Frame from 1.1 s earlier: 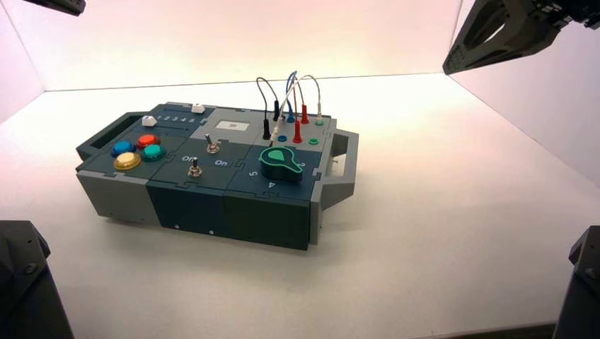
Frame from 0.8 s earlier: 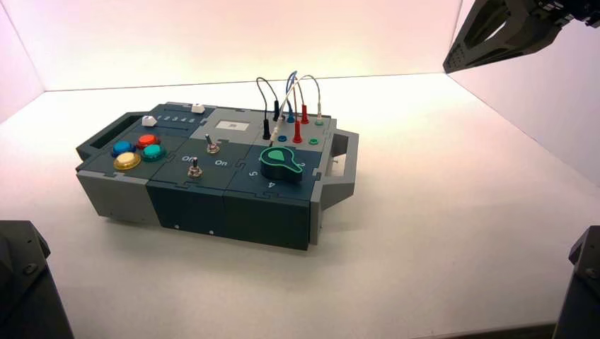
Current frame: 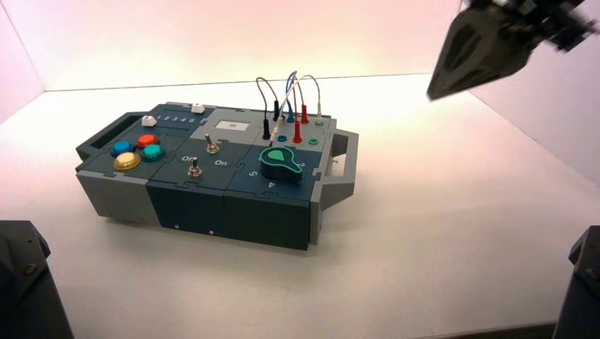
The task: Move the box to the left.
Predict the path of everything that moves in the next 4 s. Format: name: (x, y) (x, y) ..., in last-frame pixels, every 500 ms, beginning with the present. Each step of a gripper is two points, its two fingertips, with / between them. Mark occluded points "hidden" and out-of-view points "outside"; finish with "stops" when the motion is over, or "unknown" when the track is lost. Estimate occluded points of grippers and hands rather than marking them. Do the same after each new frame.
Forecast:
grey control box with buttons and wires: (218, 173) (218, 173) (218, 173) (213, 173) (187, 171) (157, 168) (125, 167) (107, 167) (105, 167)
robot's right gripper: (449, 89)/(449, 89) (406, 136)/(406, 136) (391, 159)/(391, 159) (367, 164)/(367, 164) (333, 165)/(333, 165) (294, 159)/(294, 159) (255, 157)/(255, 157) (237, 164)/(237, 164) (277, 124)/(277, 124)

